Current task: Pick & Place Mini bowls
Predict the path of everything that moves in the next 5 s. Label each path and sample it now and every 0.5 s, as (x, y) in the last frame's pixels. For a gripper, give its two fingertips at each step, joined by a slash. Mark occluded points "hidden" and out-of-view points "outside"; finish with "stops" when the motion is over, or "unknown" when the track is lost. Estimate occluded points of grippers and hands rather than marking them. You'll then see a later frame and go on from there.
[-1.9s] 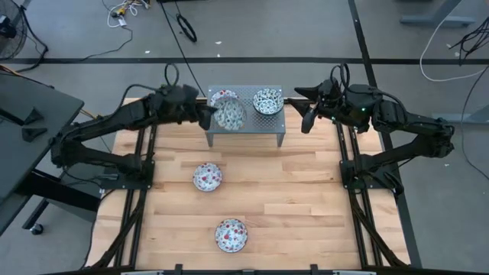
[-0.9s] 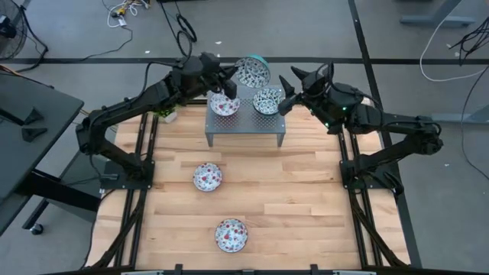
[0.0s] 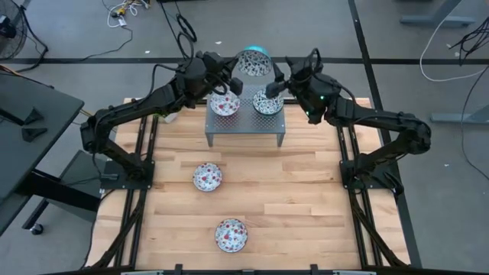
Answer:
robot's left gripper: (237, 58)/(237, 58) (236, 57)/(236, 57) (235, 57)/(236, 57) (234, 56)/(235, 56) (235, 57)/(235, 57) (235, 56)/(236, 57) (236, 56)/(241, 61) (231, 54)/(244, 65) (219, 58)/(230, 69) (210, 67)/(212, 71) (208, 72)/(208, 72)
robot's right gripper: (274, 62)/(286, 56) (266, 62)/(277, 56) (263, 61)/(274, 56) (265, 60)/(272, 57) (265, 60)/(268, 59) (267, 59)/(268, 59) (266, 60)/(266, 60) (267, 59)/(267, 59) (275, 55)/(275, 55) (271, 61)/(271, 61) (274, 54)/(274, 54)

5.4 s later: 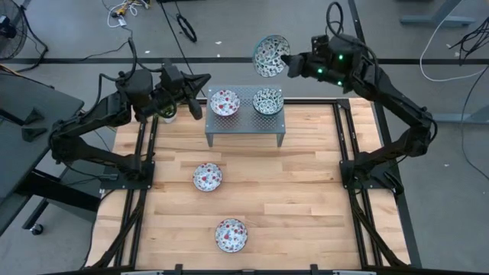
teal bowl with patterned interior: (271, 56) (270, 70) (267, 86) (268, 94) (270, 95) (270, 96) stops
robot's right gripper: (282, 57)/(282, 57) (278, 75)/(278, 75) (277, 91)/(277, 91) (278, 97)/(278, 97) (282, 98)/(282, 98) (284, 97)/(284, 97) (278, 98)/(278, 98) stops

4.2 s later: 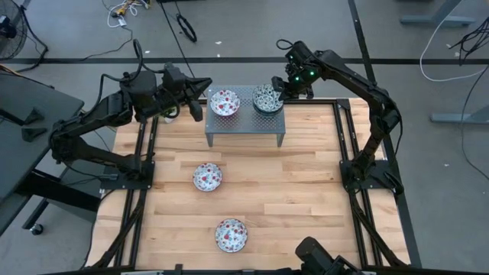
robot's right gripper: (279, 100)/(279, 100) (278, 99)/(280, 100) (276, 99)/(281, 100) (272, 96)/(279, 99) (271, 97)/(278, 99) (272, 97)/(276, 99) (273, 95)/(278, 97) (279, 93)/(284, 94) (282, 79)/(284, 78) (277, 75)/(277, 75) (267, 79)/(267, 79)

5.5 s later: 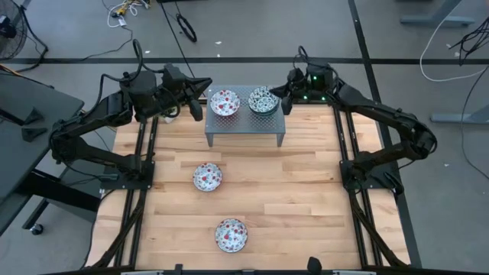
robot's left gripper: (211, 79)/(212, 80) (211, 79)/(212, 80) (211, 79)/(212, 80) (211, 79)/(212, 80) (211, 79)/(212, 80) (211, 79)/(212, 80) (215, 92)/(216, 93) (217, 102)/(217, 104) stops
robot's right gripper: (270, 91)/(270, 91) (272, 95)/(272, 95) (274, 98)/(274, 98) (275, 99)/(275, 99) (275, 94)/(275, 94) (275, 92)/(275, 92) (280, 91)/(280, 91) (291, 103)/(291, 103) (313, 106)/(313, 106) (333, 98)/(333, 98) (342, 94)/(342, 94)

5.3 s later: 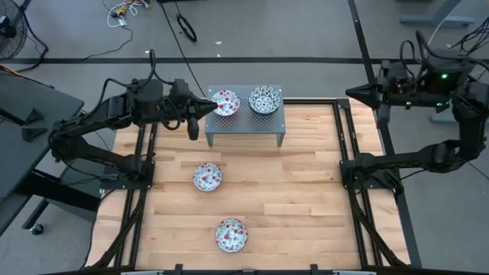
robot's left gripper: (217, 104)/(218, 105) (217, 104)/(218, 105) (217, 103)/(218, 105) (217, 105)/(218, 106) (218, 110)/(219, 111) (218, 110)/(219, 111) (218, 110)/(219, 111) (218, 110)/(219, 111) (218, 110)/(219, 112) (218, 109)/(218, 111) (215, 110)/(216, 116)
robot's right gripper: (346, 94)/(346, 94) (354, 98)/(354, 98) (358, 98)/(358, 98) (358, 98)/(358, 96) (358, 97)/(358, 95) (360, 99)/(359, 97) (359, 107)/(359, 105) stops

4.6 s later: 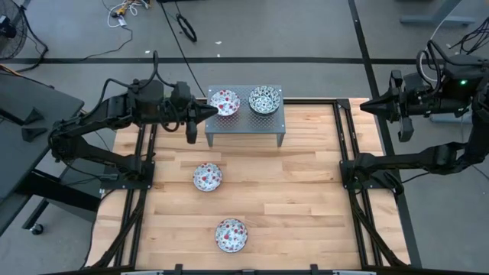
robot's left gripper: (218, 109)/(218, 110) (214, 114)/(216, 121) (199, 133)/(204, 142) (190, 137)/(198, 142) (190, 146)/(199, 152) (198, 151)/(205, 160) (195, 159)/(202, 168) (193, 166)/(201, 173) stops

